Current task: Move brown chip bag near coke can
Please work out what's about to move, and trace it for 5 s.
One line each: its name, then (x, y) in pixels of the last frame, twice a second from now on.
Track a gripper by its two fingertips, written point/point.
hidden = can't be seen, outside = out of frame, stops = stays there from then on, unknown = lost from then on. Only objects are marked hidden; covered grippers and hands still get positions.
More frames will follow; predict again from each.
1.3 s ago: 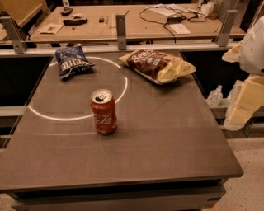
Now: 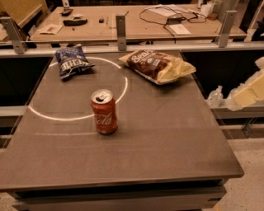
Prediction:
brown chip bag: (157, 66) (157, 66) (157, 66) (157, 66) (157, 66) (157, 66) (157, 66) (157, 66) (157, 66) (154, 66) (151, 65)
robot gripper with yellow fingers: (230, 107)/(232, 92) (225, 100)/(228, 90) (213, 98)/(219, 89) (209, 95)/(216, 87) (200, 90)/(207, 83) (189, 84)/(197, 78) (179, 82)/(188, 74) (167, 81)/(176, 70) (157, 81)/(164, 65) (154, 82)/(160, 64) (151, 82)/(157, 63)

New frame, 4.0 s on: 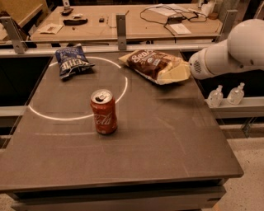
brown chip bag: (157, 66) (154, 66) (151, 65) (149, 64) (147, 62) (148, 62) (150, 64) (150, 71) (149, 78) (144, 78) (134, 81)
robot gripper with yellow fingers: (157, 81)/(164, 65) (154, 82)/(160, 64) (151, 82)/(157, 63) (150, 83)/(155, 63) (157, 80)/(159, 66) (163, 76)/(164, 68) (168, 76)/(170, 68) (172, 79)/(173, 71) (175, 82)/(177, 73) (171, 83)/(173, 74) (163, 84)/(165, 75)

